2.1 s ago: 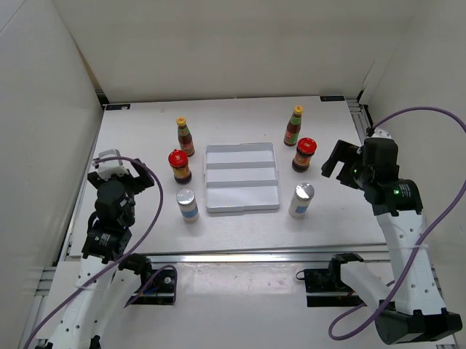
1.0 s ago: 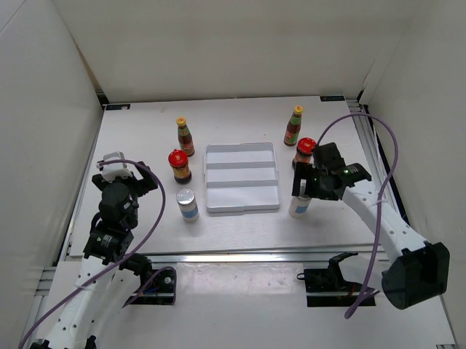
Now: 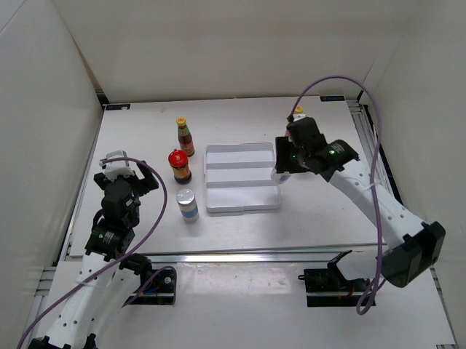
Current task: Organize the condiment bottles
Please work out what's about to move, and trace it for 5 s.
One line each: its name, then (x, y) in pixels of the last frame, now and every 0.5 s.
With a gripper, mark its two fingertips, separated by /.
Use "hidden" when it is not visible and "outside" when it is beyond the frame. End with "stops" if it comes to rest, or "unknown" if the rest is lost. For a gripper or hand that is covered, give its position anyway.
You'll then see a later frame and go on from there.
white shaker with silver lid: (283, 167) (273, 183) stops
white shaker with silver lid: (187, 205) (187, 205) (187, 205) (187, 205) (187, 205) (187, 205) (187, 205) (188, 204) (198, 187) (214, 184) (217, 188)
robot's left gripper: (121, 174)/(148, 167) (120, 176)/(147, 168) (127, 174)/(154, 169) (165, 175)/(188, 179) (178, 181)/(200, 188) (180, 186)/(200, 191) (184, 192)/(202, 197) (184, 192)/(200, 196) (192, 159)/(209, 163) (212, 172)/(228, 175) (213, 173)/(231, 177)
robot's right gripper: (277, 167)/(295, 165) (264, 181)/(281, 179) (259, 178)/(283, 176) (274, 149)/(301, 147) (270, 166)/(296, 163) (270, 166)/(297, 163) (270, 166)/(297, 163) (272, 167)/(298, 164) (275, 169)/(302, 166) (292, 166)/(320, 166) (294, 168)/(322, 168)

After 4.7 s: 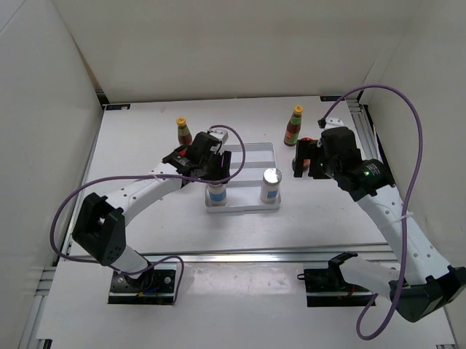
red-lidded sauce jar: (304, 155) (304, 155) (304, 155) (304, 155) (304, 155) (304, 155) (283, 145) (271, 160) stops
robot's left gripper: (213, 174)/(229, 178) (210, 169)/(232, 175) (157, 151)/(186, 156) (139, 169)/(167, 172) (130, 168)/(159, 168) (132, 168)/(161, 168) stops
robot's right gripper: (295, 167)/(323, 166) (294, 169)/(322, 169) (302, 162)/(329, 166) (299, 137)/(324, 142) (294, 146)/(317, 150) (297, 149)/(315, 152) (277, 140)/(297, 139) (263, 159)/(281, 157) (258, 156)/(276, 154) (258, 152)/(276, 151) (261, 155)/(279, 155)

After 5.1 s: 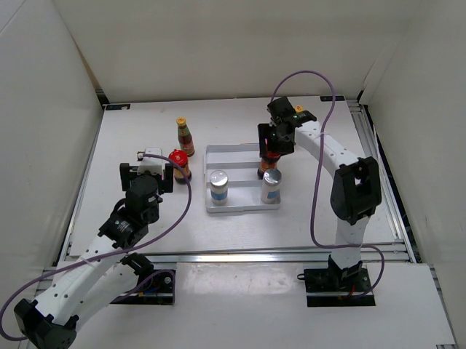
red-lidded sauce jar: (180, 167) (180, 167) (180, 167) (180, 167) (180, 167) (178, 169) (182, 158) (210, 154) (215, 162) stops
robot's left gripper: (134, 169)/(163, 170) (135, 169)/(164, 170) (138, 170)/(166, 171) (170, 161)/(195, 164) (164, 154)/(187, 154) (170, 161)/(188, 161) (170, 145)/(189, 145) (199, 145)/(217, 149) (206, 150)/(224, 154) (209, 155)/(227, 159) (208, 156)/(226, 160)
robot's right gripper: (261, 155)/(279, 155) (260, 159)/(279, 158) (258, 156)/(284, 153) (285, 146)/(315, 143) (286, 157)/(314, 152) (286, 158)/(315, 153) (287, 160)/(316, 154) (287, 162)/(316, 156) (289, 165)/(318, 159) stops

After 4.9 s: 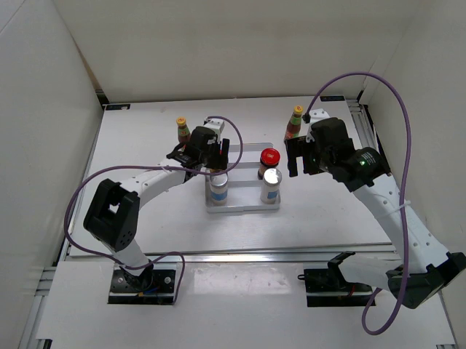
yellow-capped sauce bottle: (293, 127) (293, 127) (293, 127) (293, 127) (293, 127) (297, 126) (270, 118) (263, 133) (261, 142) stops
robot's left gripper: (209, 156)/(226, 160) (204, 133)/(228, 138) (152, 153)/(180, 155) (140, 163)/(167, 163) (138, 162)/(166, 162) (139, 164)/(167, 164) (139, 164)/(167, 165) (139, 164)/(167, 165) (139, 165)/(167, 165) (144, 160)/(172, 161) (165, 118)/(189, 118)
robot's right gripper: (289, 166)/(318, 159) (290, 165)/(318, 160) (298, 119)/(326, 121) (281, 111)/(305, 112) (286, 119)/(307, 120) (292, 123)/(304, 123) (269, 110)/(282, 108) (258, 135)/(269, 132) (257, 141)/(269, 138) (263, 121)/(288, 116) (277, 137)/(304, 133)

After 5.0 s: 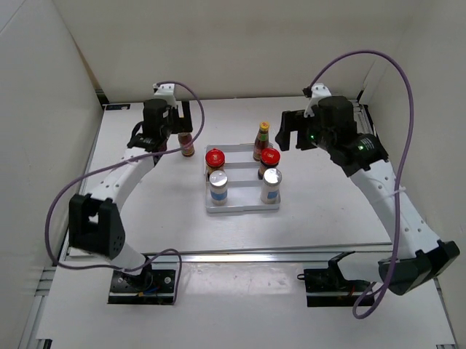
yellow-capped sauce bottle: (185, 137) (185, 137) (187, 137) (186, 139) (208, 127) (216, 140) (215, 145) stops
robot's left gripper: (165, 118)/(189, 118) (176, 127)/(197, 128) (183, 123)/(193, 123) (180, 124)/(191, 125) (204, 108)/(215, 110) (216, 123)/(226, 127) (212, 129)/(223, 133) (206, 112)/(228, 119) (170, 75)/(200, 79) (119, 176)/(149, 173) (130, 174)/(158, 172)
robot's right gripper: (277, 137)/(304, 133) (287, 160)/(313, 154) (290, 169)/(316, 161) (290, 170)/(317, 163) (290, 176)/(316, 169) (291, 180)/(317, 173) (290, 181)/(316, 174) (288, 181)/(314, 175) (292, 175)/(319, 170) (307, 161)/(338, 162) (311, 174)/(340, 179)

